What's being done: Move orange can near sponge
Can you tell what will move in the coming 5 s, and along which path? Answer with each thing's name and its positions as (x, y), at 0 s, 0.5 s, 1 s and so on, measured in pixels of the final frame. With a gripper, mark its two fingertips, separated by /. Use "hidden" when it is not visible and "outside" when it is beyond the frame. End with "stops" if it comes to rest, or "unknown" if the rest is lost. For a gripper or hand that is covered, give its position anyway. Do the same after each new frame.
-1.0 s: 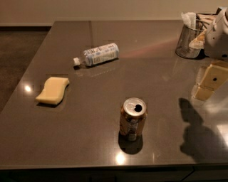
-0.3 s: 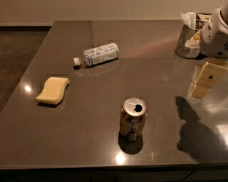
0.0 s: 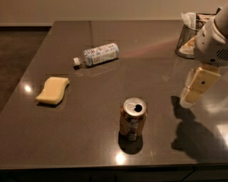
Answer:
orange soda can: (133, 119) (133, 119) (133, 119) (133, 119) (133, 119) (132, 118) (132, 117) (120, 103) (99, 87) (83, 78) (75, 77)
robot gripper: (180, 50)/(183, 106) (171, 61)/(176, 117) (162, 69)/(171, 129) (145, 76)/(156, 139) (131, 80)/(140, 144) (127, 88)/(131, 134) (122, 96)/(123, 123) (110, 83)/(109, 108) (89, 68)/(87, 90) (74, 59)/(72, 81) (67, 60)/(64, 79)

